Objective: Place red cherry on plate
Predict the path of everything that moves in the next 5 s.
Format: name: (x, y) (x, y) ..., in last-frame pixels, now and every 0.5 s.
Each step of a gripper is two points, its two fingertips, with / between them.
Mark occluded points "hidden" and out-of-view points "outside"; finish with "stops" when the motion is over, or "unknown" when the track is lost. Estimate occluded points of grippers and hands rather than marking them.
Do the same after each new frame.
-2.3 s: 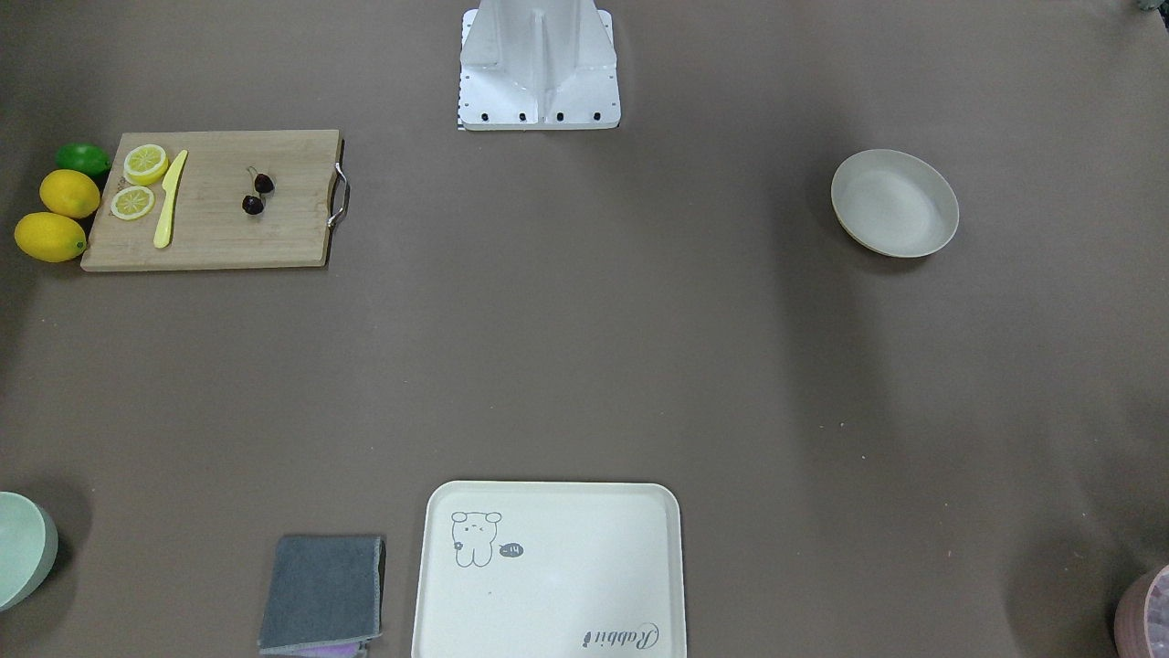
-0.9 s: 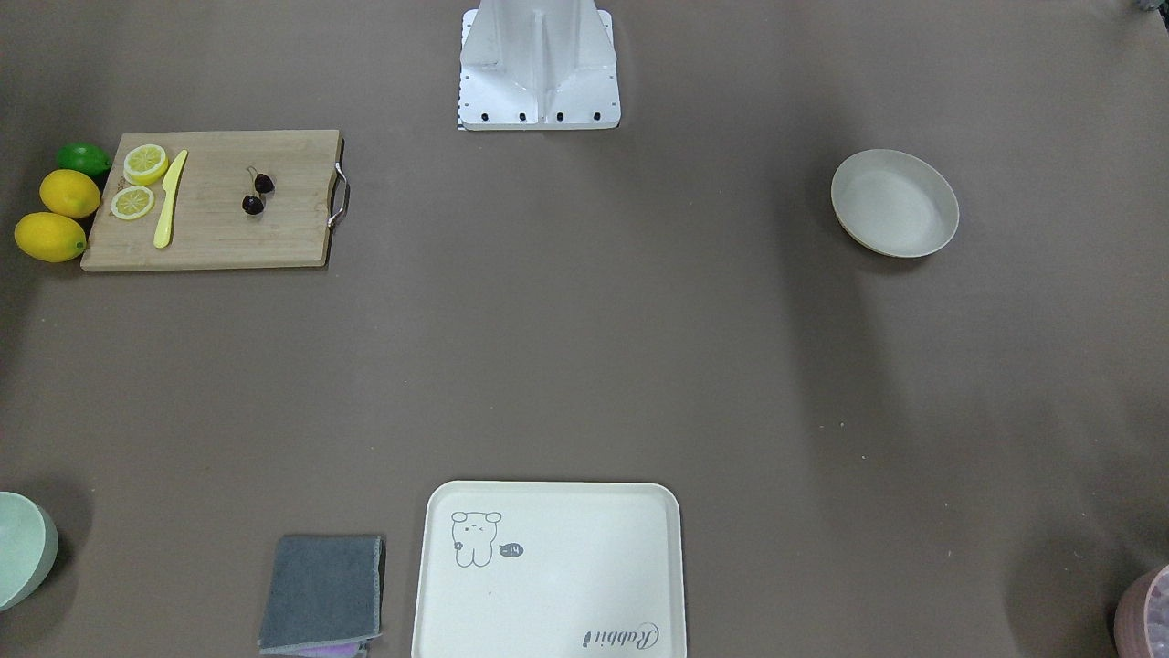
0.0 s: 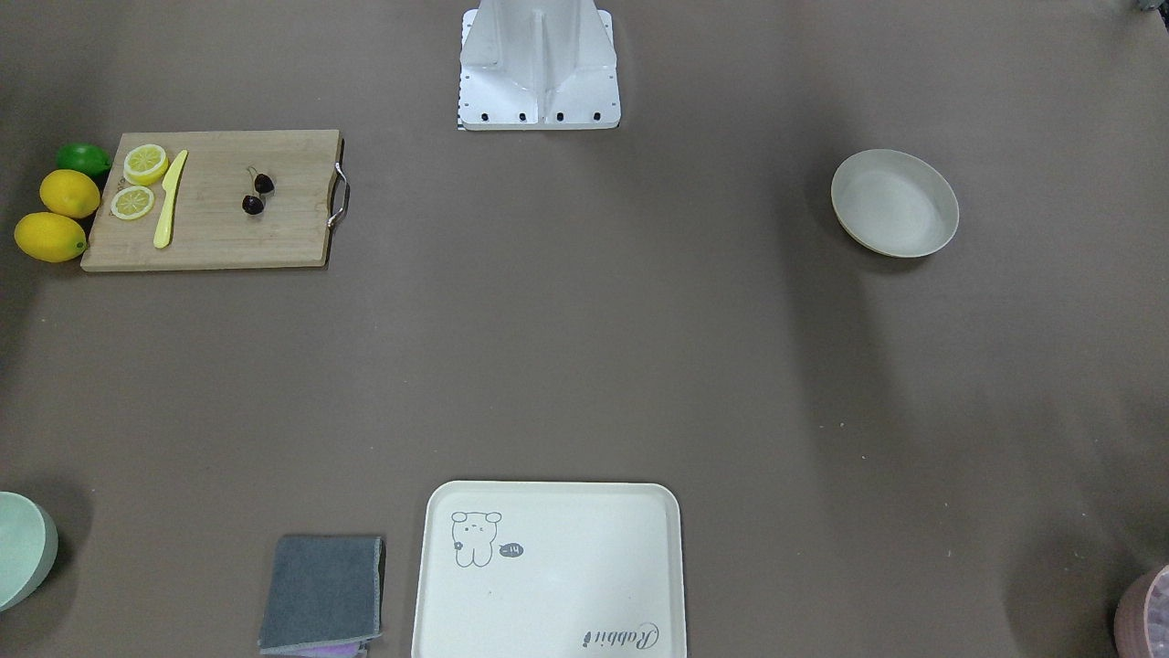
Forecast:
robot's left gripper: outside outside outside outside outside outside outside/(1140, 234) (1056, 247)/(1002, 231) (988, 232)/(943, 213) (968, 231)/(929, 213) (951, 232)/(928, 221)

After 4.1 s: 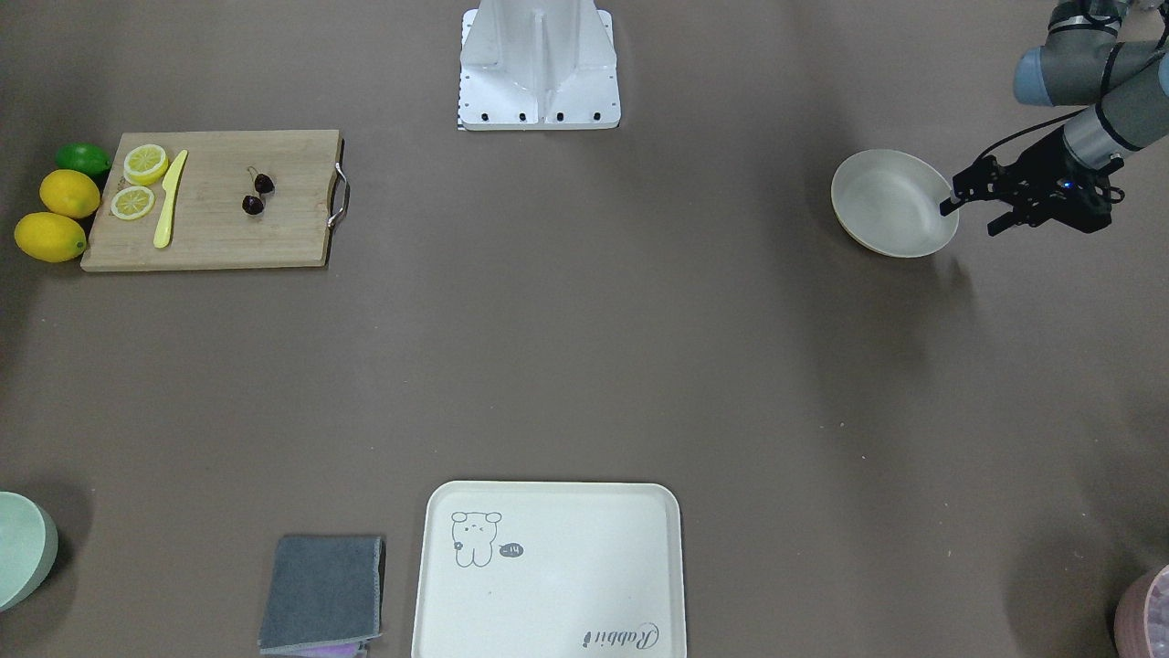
round cream plate: (895, 203) (891, 205) (886, 207) (883, 208) (860, 215) (745, 261) (631, 307) (597, 306) (570, 300) (544, 294) (544, 294)
robot's left gripper: (986, 231)/(941, 212) (965, 231)/(928, 214) (949, 232)/(928, 222) (937, 225)/(935, 224) (938, 234)/(937, 233) (851, 307)/(849, 306) (703, 315)/(700, 315) (627, 287)/(624, 286) (611, 287)/(609, 287) (635, 304)/(596, 300) (703, 350)/(644, 343)
robot's right gripper: outside outside outside outside outside outside outside outside outside outside (80, 230)/(19, 225)

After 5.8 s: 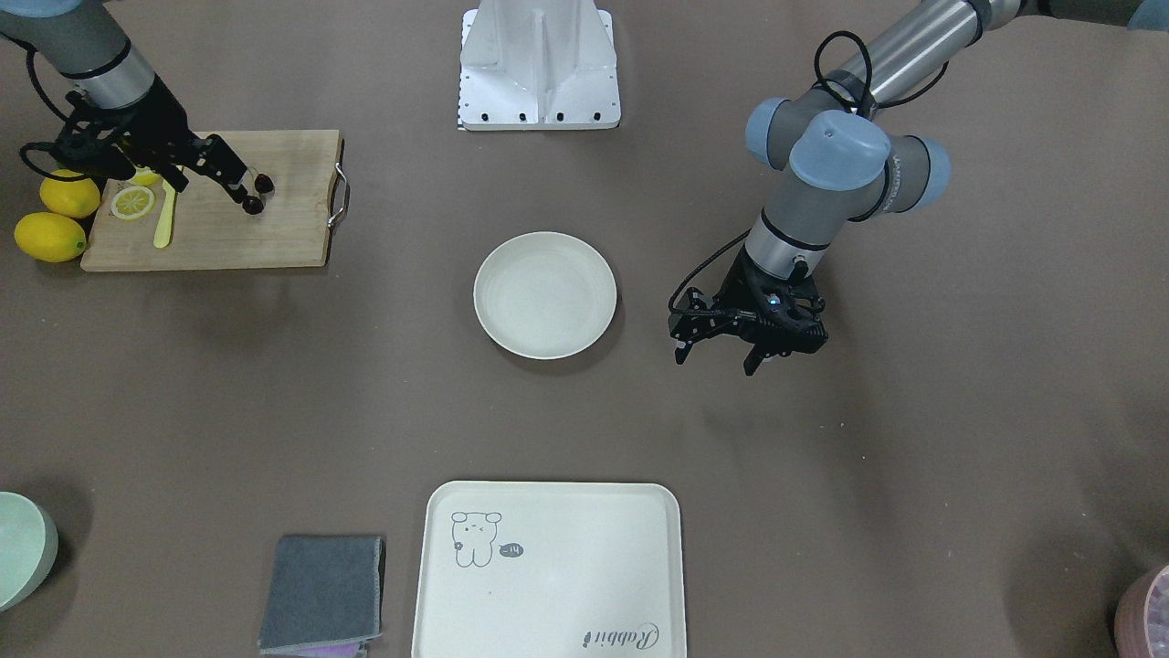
pair of dark red cherries: (258, 192) (258, 192) (258, 192) (258, 194) (259, 196) (308, 203) (361, 211) (471, 258) (514, 273) (544, 283) (544, 283)
robot's left gripper: (743, 372)/(680, 361) (746, 373)/(682, 362) (745, 372)/(682, 361) (744, 372)/(680, 360) (742, 370)/(679, 359) (743, 372)/(680, 360) (796, 386)/(731, 374) (913, 397)/(845, 383) (1001, 402)/(929, 387) (1032, 400)/(959, 384) (1058, 382)/(987, 365)
robot's right gripper: (248, 205)/(194, 194) (282, 195)/(230, 185) (286, 192)/(242, 184) (273, 189)/(262, 187) (264, 191)/(262, 190) (267, 184)/(265, 184) (359, 203)/(356, 203) (469, 254)/(467, 253) (535, 281)/(532, 281) (554, 284)/(548, 284) (558, 282)/(499, 275)

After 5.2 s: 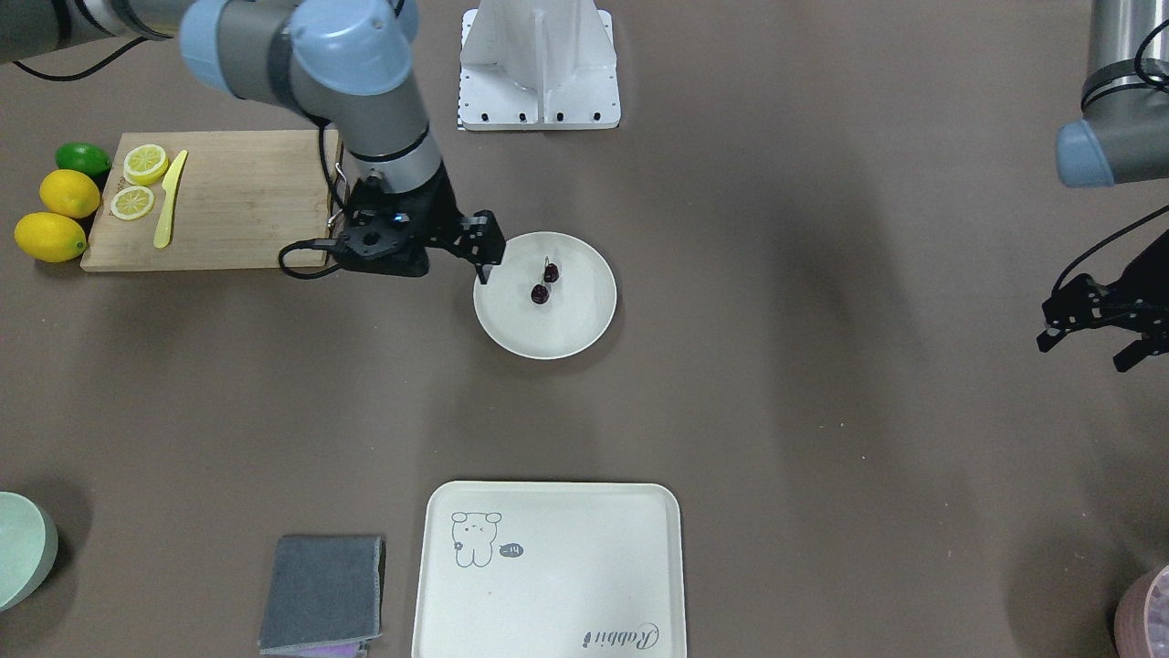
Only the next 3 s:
robot's left gripper: (1105, 369)/(1034, 351) outside outside outside stops
robot's right gripper: (497, 291)/(426, 282) (177, 324)/(95, 324) outside outside outside stops

